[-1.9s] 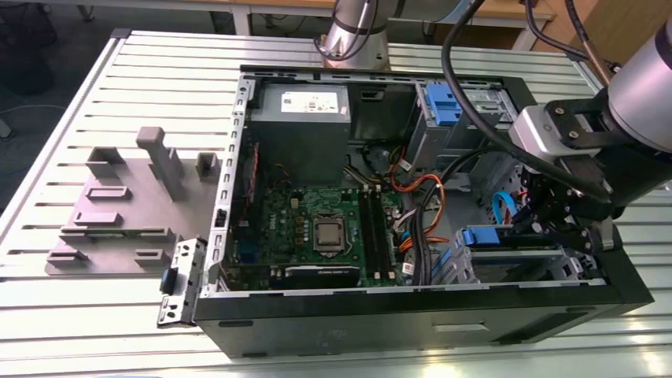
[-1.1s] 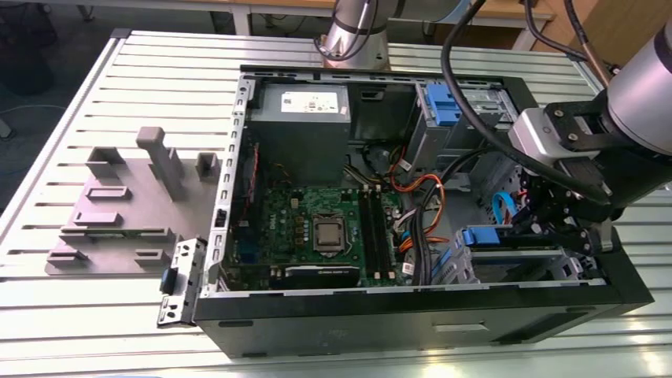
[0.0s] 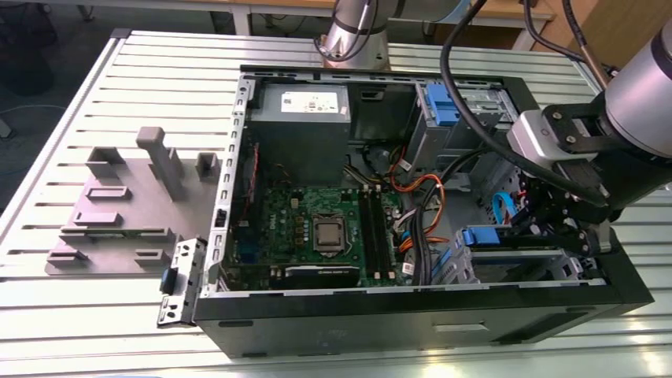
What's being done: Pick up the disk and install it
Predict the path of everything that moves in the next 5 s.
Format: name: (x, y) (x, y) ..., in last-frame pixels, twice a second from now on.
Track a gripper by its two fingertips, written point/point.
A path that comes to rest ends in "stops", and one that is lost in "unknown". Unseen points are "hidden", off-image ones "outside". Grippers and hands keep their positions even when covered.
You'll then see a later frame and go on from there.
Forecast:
gripper: (530, 226)/(532, 231) (529, 227)/(531, 232) (529, 227)/(531, 232) (529, 227)/(531, 232) (529, 227)/(531, 232) (527, 223)/(533, 236) (526, 221)/(534, 237) (530, 217)/(537, 234) (536, 210)/(544, 227) stops

